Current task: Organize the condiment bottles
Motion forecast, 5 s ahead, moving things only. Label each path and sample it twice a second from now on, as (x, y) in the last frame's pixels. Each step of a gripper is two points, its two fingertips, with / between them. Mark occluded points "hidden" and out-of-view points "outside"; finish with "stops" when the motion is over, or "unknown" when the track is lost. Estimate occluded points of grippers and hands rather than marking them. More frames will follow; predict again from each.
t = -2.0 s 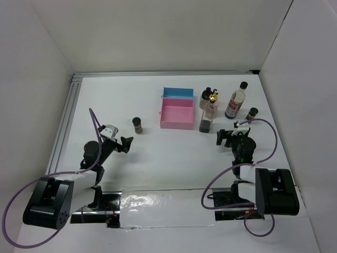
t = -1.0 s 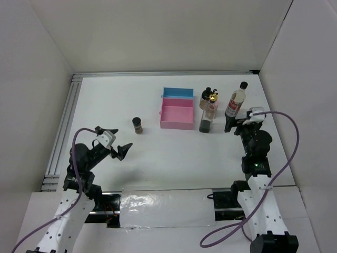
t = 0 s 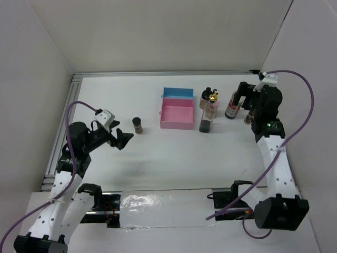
red-label bottle with black cap: (235, 102) (235, 102) (236, 102) (238, 101) (243, 89) (228, 73) (188, 71) (174, 75) (172, 76) (171, 77) (170, 81)
robot's right gripper: (235, 93)/(255, 96) (237, 89)/(254, 92) (238, 86)/(250, 88) (240, 85)/(247, 86) (248, 73)/(256, 74) (241, 30)/(249, 31) (178, 39)/(185, 37) (167, 57)/(173, 54) (166, 58)/(172, 55) (166, 58)/(172, 56) (165, 63)/(171, 60)

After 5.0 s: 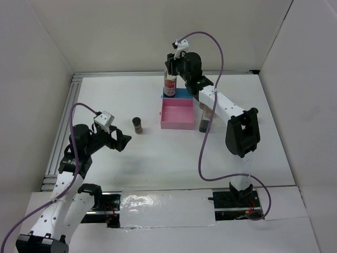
robot's left gripper: (117, 127)/(131, 136) (117, 127)/(131, 136) (117, 128)/(131, 136) (117, 128)/(131, 136) (117, 128)/(131, 137) (117, 129)/(130, 138) (113, 132)/(128, 141) stops
robot's right gripper: (165, 63)/(171, 60) (166, 68)/(172, 66) (165, 71)/(170, 69) (161, 69)/(177, 63) (178, 51)/(197, 46) (209, 68)/(232, 67) (206, 103)/(224, 102) (204, 104)/(219, 104) (205, 99)/(218, 101) (206, 99)/(216, 100) (209, 97)/(216, 98)

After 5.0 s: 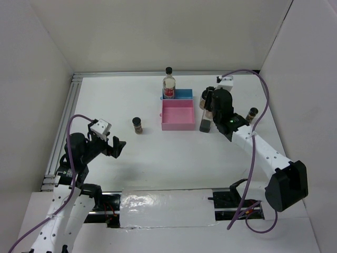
glass bottle with gold spout: (208, 114) (209, 108) (203, 86) (190, 81) (189, 77) (186, 81) (186, 85) stops
robot's right gripper: (209, 97)/(216, 98) (207, 96)/(215, 94) (198, 62)/(207, 60) (186, 64)/(193, 62) (186, 56)/(193, 54) (184, 62)/(191, 62) (184, 70)/(190, 69) (179, 70)/(195, 68) (198, 72)/(209, 69) (243, 91)/(260, 100) (248, 106)/(264, 114)

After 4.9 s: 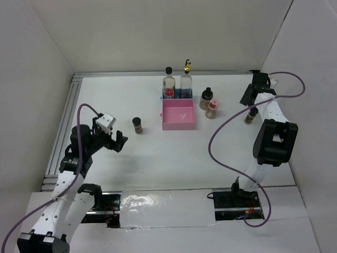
small black-capped spice jar: (251, 116) (251, 116) (249, 115) hidden (172, 108) (169, 107) stops
robot's right gripper: (247, 106)/(263, 113) (249, 108)/(262, 115) (247, 109)/(254, 112) (240, 89)/(249, 91) (172, 100)/(180, 96) (164, 107)/(171, 104) (164, 106)/(171, 103) (160, 106)/(171, 101) (159, 107)/(173, 100) (184, 96)/(186, 95) (202, 97)/(218, 96)

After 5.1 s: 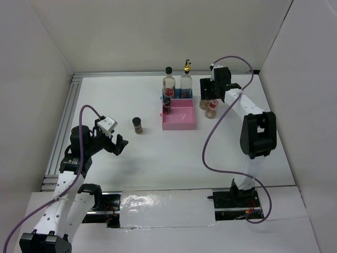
wide jar with black knob lid: (206, 99) (206, 99) (208, 94) (197, 89) (184, 105) stops
robot's left gripper: (114, 130)/(128, 141) (113, 130)/(127, 140) (113, 130)/(127, 140) (114, 130)/(127, 140) (114, 130)/(128, 141) (118, 137)/(129, 151) (119, 141)/(129, 156) (121, 141)/(131, 155) (125, 122)/(134, 134) (130, 110)/(139, 123) (135, 114)/(142, 126)
robot's right gripper: (202, 97)/(218, 95) (202, 95)/(213, 93) (206, 88)/(217, 86) (190, 89)/(202, 84) (178, 104)/(189, 99) (177, 106)/(187, 101) (178, 104)/(188, 100) (176, 104)/(189, 99) (175, 99)/(191, 94) (180, 96)/(198, 91) (187, 96)/(204, 91)

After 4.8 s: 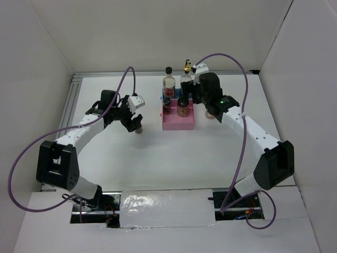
small black-capped spice jar: (137, 125) (137, 125) (147, 106) (164, 110) (169, 114) (169, 116) stops
pink-lidded jar: (212, 109) (212, 109) (212, 109) (212, 109) (212, 109) (212, 109) (212, 109) (212, 109) (212, 109) (214, 105) (199, 102)
robot's left gripper: (134, 113)/(141, 125) (135, 116)/(140, 124) (143, 98)/(147, 106) (168, 103)/(171, 111) (170, 104)/(173, 112) (169, 109)/(172, 117) (167, 108)/(173, 120) (168, 102)/(175, 115) (164, 86)/(174, 102) (137, 92)/(148, 105) (107, 108)/(122, 114)
robot's right gripper: (184, 96)/(202, 90) (190, 94)/(208, 90) (195, 96)/(213, 92) (202, 97)/(220, 95) (203, 99)/(221, 97) (205, 101)/(222, 100) (206, 101)/(223, 100) (206, 105)/(223, 104) (205, 107)/(221, 107) (210, 104)/(219, 104) (193, 93)/(204, 91)

